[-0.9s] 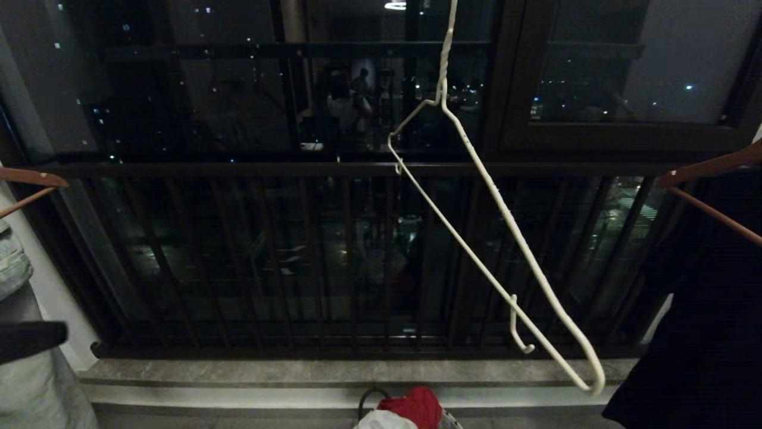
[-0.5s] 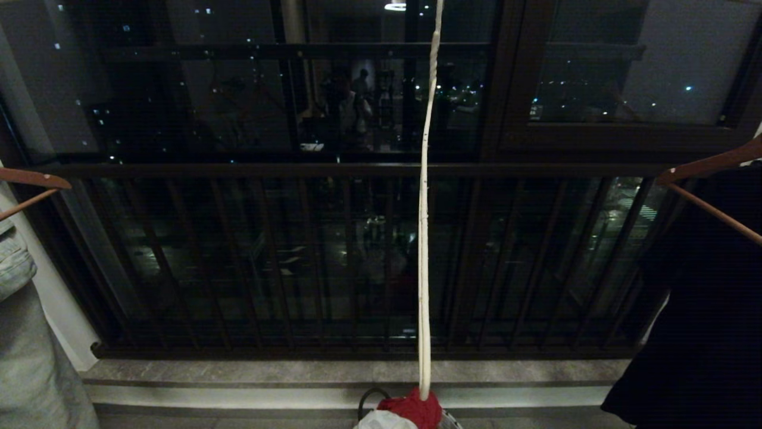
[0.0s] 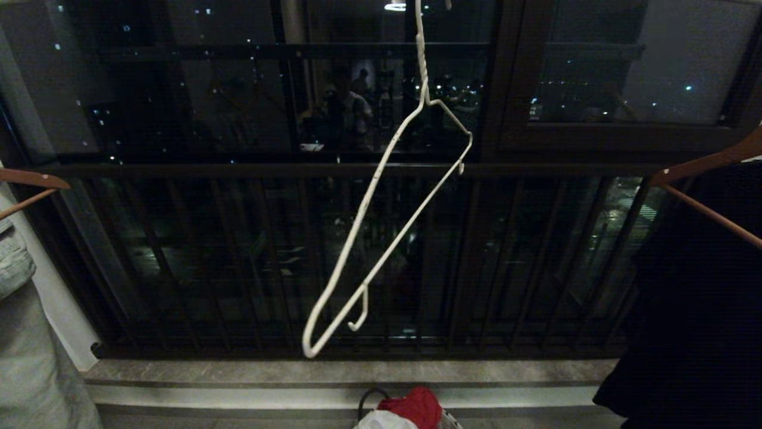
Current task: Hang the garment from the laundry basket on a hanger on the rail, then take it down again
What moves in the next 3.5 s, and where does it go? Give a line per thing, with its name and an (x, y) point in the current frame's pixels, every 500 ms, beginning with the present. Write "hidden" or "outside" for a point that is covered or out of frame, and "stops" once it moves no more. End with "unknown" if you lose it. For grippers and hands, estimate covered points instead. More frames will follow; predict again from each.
white wire hanger: (395, 193) (373, 170) (375, 164) (368, 181) (385, 195) (402, 202) (419, 205) (430, 212)

